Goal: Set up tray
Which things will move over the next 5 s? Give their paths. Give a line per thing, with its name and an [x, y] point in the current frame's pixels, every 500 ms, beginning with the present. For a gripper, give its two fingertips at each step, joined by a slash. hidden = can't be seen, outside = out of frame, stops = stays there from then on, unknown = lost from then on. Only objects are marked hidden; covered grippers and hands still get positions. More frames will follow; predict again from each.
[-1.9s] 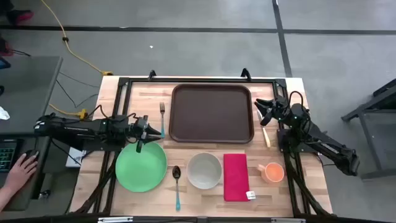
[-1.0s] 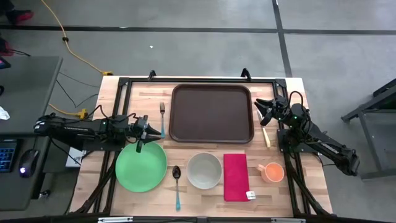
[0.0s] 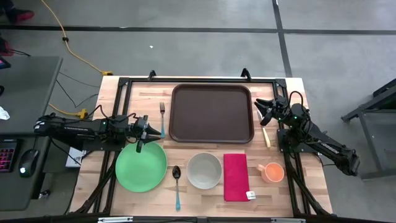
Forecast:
robot's right gripper: [254, 102]/[255, 100] [254, 102]/[256, 100] [254, 102]/[255, 100] [254, 102]/[255, 101] [252, 108]/[253, 105] [260, 104]/[262, 102] [274, 102]/[275, 99] [273, 118]/[273, 115] [271, 129]/[271, 127] [274, 136]/[274, 134] [278, 134]/[278, 132]

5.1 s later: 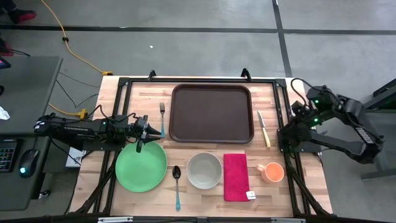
robot's right gripper: [279, 132]/[279, 130] [278, 136]/[278, 133] [276, 145]/[276, 142] [276, 154]/[276, 151] [275, 158]/[276, 154] [276, 162]/[276, 158] [272, 163]/[273, 159] [275, 167]/[275, 163] [274, 167]/[274, 163] [272, 167]/[272, 163] [271, 167]/[271, 163]

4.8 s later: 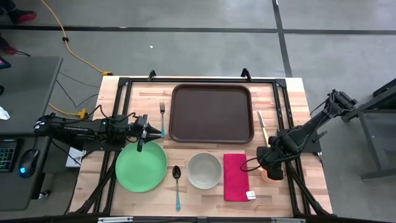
peach mug: [272, 173] [272, 173] [272, 173] [270, 172] [269, 171] [266, 168] [257, 161] [243, 154] [233, 146] [222, 139] [216, 133]
robot's left gripper: [161, 133]/[160, 138] [161, 133]/[160, 138] [161, 133]/[161, 138] [161, 132]/[161, 136] [161, 132]/[161, 136] [161, 127]/[161, 131] [161, 127]/[161, 131] [161, 127]/[161, 131] [161, 123]/[161, 127] [164, 117]/[165, 121] [186, 119]/[186, 124]
robot's right gripper: [271, 167]/[271, 163] [271, 167]/[271, 163] [271, 168]/[272, 164] [272, 167]/[272, 166] [274, 169]/[274, 169] [268, 165]/[268, 165] [260, 154]/[260, 154] [243, 143]/[243, 143] [230, 132]/[230, 132] [220, 126]/[220, 126] [220, 124]/[220, 124]

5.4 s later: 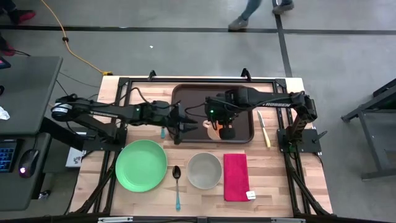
peach mug: [216, 130] [213, 130] [213, 132] [213, 134] [215, 133] [213, 132] [212, 133] [209, 133] stops
robot's right gripper: [219, 121]/[219, 121] [216, 122]/[216, 122] [215, 124]/[215, 124] [215, 125]/[215, 125] [216, 123]/[216, 123] [214, 123]/[214, 123] [212, 123]/[212, 123] stops

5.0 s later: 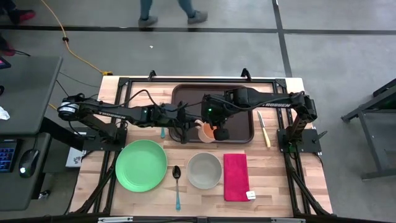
peach mug: [207, 133] [206, 132] [201, 135] [198, 134] [198, 120] [196, 100] [194, 93] [192, 90] [196, 93] [193, 93] [189, 92]
robot's left gripper: [201, 121]/[201, 123] [201, 120]/[201, 122] [200, 118]/[200, 119] [199, 118]/[199, 119] [196, 106]/[196, 106] [188, 86]/[188, 86] [182, 78]/[183, 78] [182, 80]/[183, 80] [187, 84]/[187, 85] [182, 87]/[183, 88] [178, 88]/[179, 88]
robot's right gripper: [210, 124]/[210, 124] [210, 122]/[210, 122] [211, 123]/[211, 121] [213, 120]/[212, 117] [214, 120]/[214, 117] [215, 120]/[215, 117] [215, 120]/[215, 117] [215, 119]/[215, 116] [216, 119]/[216, 117] [215, 118]/[214, 117] [211, 117]/[211, 116]

